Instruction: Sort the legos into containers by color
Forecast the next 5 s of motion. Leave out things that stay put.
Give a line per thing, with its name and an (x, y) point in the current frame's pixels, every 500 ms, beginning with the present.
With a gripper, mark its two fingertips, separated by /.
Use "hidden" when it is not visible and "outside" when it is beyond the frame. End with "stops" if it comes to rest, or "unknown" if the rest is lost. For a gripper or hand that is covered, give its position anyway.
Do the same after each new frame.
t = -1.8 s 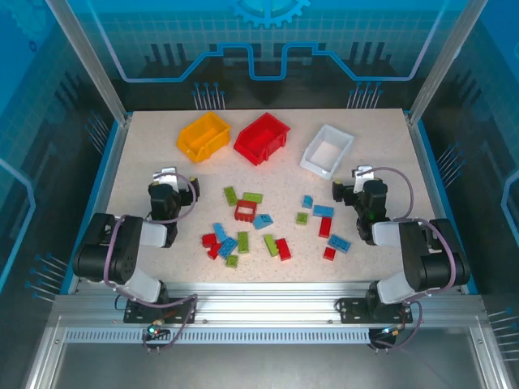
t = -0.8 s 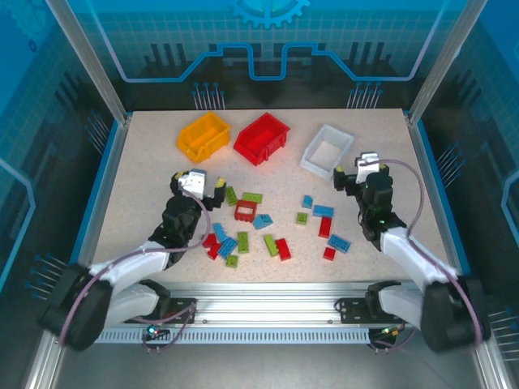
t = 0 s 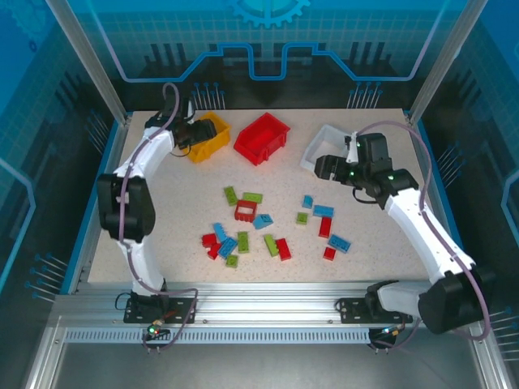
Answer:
yellow bin: (204, 137) (205, 138) (211, 142) (214, 146) (214, 145) (215, 145) (225, 155) (227, 172) (226, 162) stops
red bin: (262, 139) (262, 139) (262, 139) (262, 139) (263, 142) (264, 147) (270, 160) (272, 178) (270, 175) (268, 166) (268, 165)
long green lego brick: (230, 195) (230, 195) (230, 195) (230, 195) (230, 195) (230, 195) (230, 195) (229, 206) stops
robot's left gripper: (192, 140)/(210, 133) (207, 136)/(222, 129) (232, 135)/(246, 128) (217, 137)/(232, 131) (186, 131)/(203, 126) (194, 140)/(204, 139) (209, 158)/(212, 158) (209, 177)/(212, 177) (210, 165)/(212, 165) (209, 168)/(212, 168) (201, 161)/(218, 157)
robot's right gripper: (320, 166)/(343, 170) (313, 165)/(335, 170) (312, 157)/(332, 163) (268, 140)/(285, 146) (265, 138)/(278, 143) (275, 149)/(282, 151) (283, 166)/(289, 166) (285, 178)/(291, 178) (281, 161)/(286, 161) (281, 154)/(283, 154) (294, 143)/(310, 146)

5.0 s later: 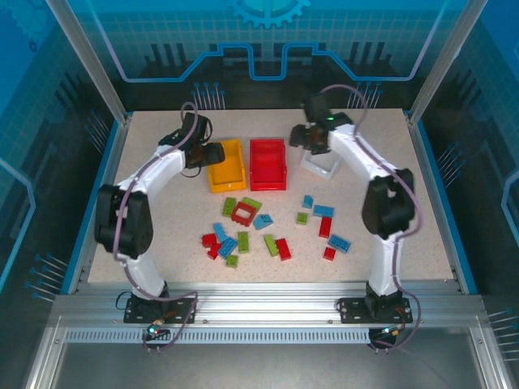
white bin: (327, 152) (327, 152) (324, 157) (317, 163) (311, 166) stops
red window-frame lego: (243, 214) (243, 214) (243, 214) (243, 214) (243, 214) (243, 214) (243, 214) (243, 214) (243, 215) (244, 213) (299, 169)
robot's left gripper: (201, 160)/(218, 156) (251, 168)/(273, 169) (259, 181)/(280, 183) (252, 189)/(274, 191) (251, 193)/(272, 195) (229, 203)/(251, 202) (203, 219)/(225, 212) (189, 229)/(208, 219) (189, 229)/(208, 219) (193, 226)/(213, 217) (242, 199)/(261, 195)
robot's right gripper: (295, 142)/(312, 146) (343, 149)/(358, 157) (344, 155)/(347, 156) (327, 161)/(329, 162) (320, 160)/(332, 161) (314, 161)/(330, 162) (257, 225)/(270, 217) (228, 219)/(238, 209) (236, 220)/(241, 215) (237, 215)/(239, 213) (301, 153)/(304, 152)

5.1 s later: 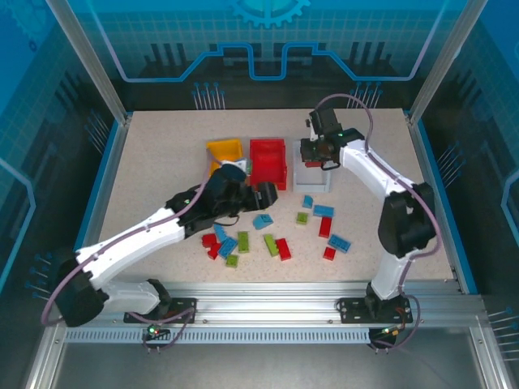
red window-frame lego: (313, 158) (311, 163) (308, 168) stops
long green lego brick: hidden hidden hidden (229, 207) hidden hidden hidden hidden hidden (226, 165) (226, 165)
robot's left gripper: (254, 195)/(274, 191) (274, 187)/(294, 185) (254, 192)/(275, 192) (215, 204)/(239, 203) (218, 209)/(237, 211) (229, 207)/(237, 208) (224, 164)/(232, 163) (220, 162)/(234, 158) (218, 159)/(234, 154) (233, 205)/(250, 203) (229, 203)/(247, 201)
robot's right gripper: (306, 153)/(308, 153) (303, 158)/(307, 159) (302, 156)/(311, 157) (271, 201)/(289, 195) (276, 225)/(294, 220) (280, 223)/(297, 219) (276, 205)/(294, 201) (260, 191)/(278, 187) (300, 195)/(319, 195) (296, 194)/(314, 195) (302, 202)/(317, 203)

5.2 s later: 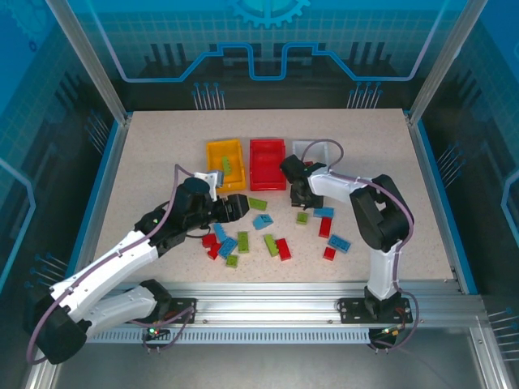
long blue lego brick: (220, 232) (220, 232) (220, 232) (220, 232) (220, 232) (220, 232) (220, 232) (220, 232) (220, 232) (220, 232) (235, 210)
robot's left gripper: (230, 203)/(247, 201) (229, 200)/(247, 198) (220, 189)/(239, 187) (219, 189)/(239, 186) (210, 207)/(229, 203) (204, 231)/(223, 225) (194, 240)/(212, 233) (205, 228)/(222, 222) (212, 226)/(226, 221) (216, 227)/(224, 225) (231, 192)/(237, 191)
robot's right gripper: (302, 201)/(314, 202) (304, 201)/(311, 202) (276, 181)/(283, 181) (265, 173)/(274, 172) (262, 169)/(275, 167) (274, 222)/(288, 216) (256, 235)/(270, 227) (252, 233)/(268, 226) (256, 230)/(272, 224) (257, 228)/(273, 223) (277, 203)/(294, 201)

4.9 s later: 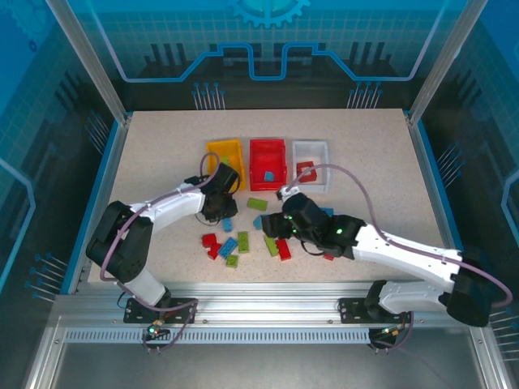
long blue lego brick: (226, 223) (261, 175) hidden hidden (267, 159) stops
long red lego brick: hidden (325, 227) (325, 227) (325, 227) (325, 227) hidden hidden hidden (317, 155) stops
robot's left gripper: (223, 215)/(228, 213) (261, 153)/(267, 152) (262, 159)/(275, 159) (264, 155)/(281, 155) (259, 207)/(275, 209) (253, 201)/(270, 201) (256, 198)/(273, 198) (250, 202)/(269, 202) (250, 201)/(269, 194) (246, 208)/(261, 193) (248, 210)/(260, 194)
robot's right gripper: (266, 219)/(281, 214) (291, 182)/(309, 184) (293, 185)/(311, 187) (315, 219)/(333, 222) (320, 227)/(329, 228) (310, 186)/(318, 187) (306, 154)/(313, 155) (303, 156)/(318, 157) (297, 191)/(315, 189) (300, 202)/(319, 199) (300, 202)/(319, 199)

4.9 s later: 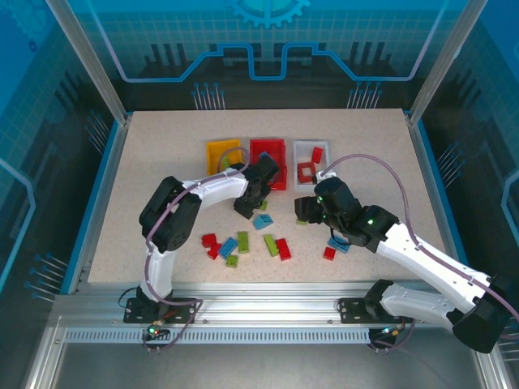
long green lego brick: (257, 203) (256, 207) (252, 211) hidden (223, 159) (221, 171) stops
robot's left gripper: (247, 211)/(259, 196) (249, 212)/(255, 202) (242, 218)/(247, 209) (226, 202)/(231, 195) (210, 157)/(217, 153) (211, 161)/(224, 159) (218, 150)/(235, 147) (267, 227)/(285, 233) (267, 230)/(285, 235) (263, 214)/(282, 219) (268, 198)/(289, 203)
robot's right gripper: (300, 202)/(319, 199) (302, 206)/(321, 203) (302, 206)/(321, 204) (299, 205)/(318, 202) (269, 197)/(285, 191) (267, 194)/(283, 189) (290, 201)/(307, 199) (322, 249)/(342, 255) (323, 251)/(335, 255) (317, 212)/(324, 213) (306, 152)/(312, 153)

